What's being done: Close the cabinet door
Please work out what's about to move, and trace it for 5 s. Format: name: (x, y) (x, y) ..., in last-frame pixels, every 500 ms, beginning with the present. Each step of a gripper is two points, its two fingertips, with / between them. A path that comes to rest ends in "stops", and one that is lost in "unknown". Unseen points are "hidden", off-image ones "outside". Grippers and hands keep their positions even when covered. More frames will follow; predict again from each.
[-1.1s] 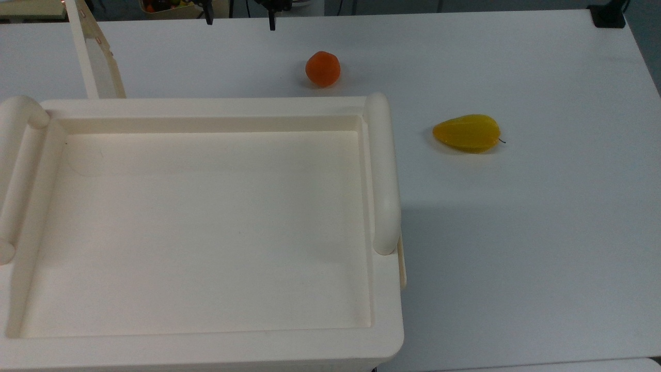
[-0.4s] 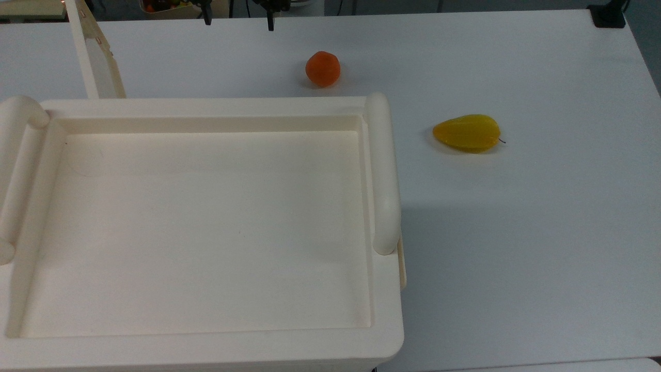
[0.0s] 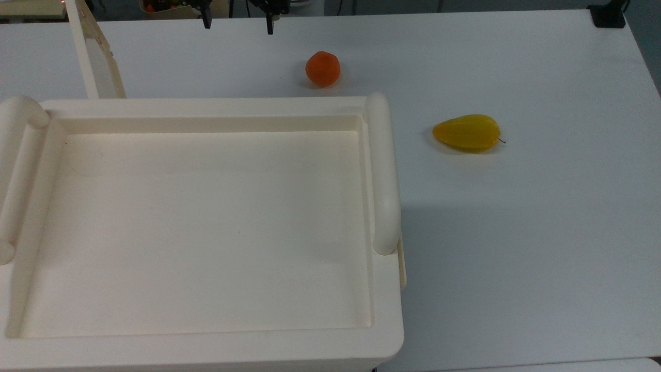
cream cabinet door: (100, 74) (100, 74) (100, 74) (100, 74) (100, 74) (100, 74) (109, 74) (165, 82) (223, 102) hidden hidden
black robot gripper: (208, 27)/(271, 33) (233, 36)/(246, 37) (237, 36)/(242, 37) outside outside outside (59, 42)/(67, 40) (127, 67)/(135, 66) (182, 95)/(192, 93) (186, 107)/(196, 106) (210, 104)/(218, 103)

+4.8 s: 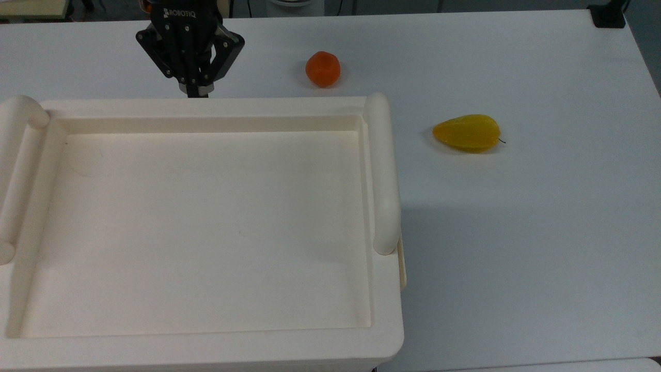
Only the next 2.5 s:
black robot gripper: (194, 113)/(203, 112) (233, 86)/(239, 86) (243, 40)/(250, 40) (226, 30)/(259, 30) (208, 22)/(268, 23) (206, 21)/(270, 23)

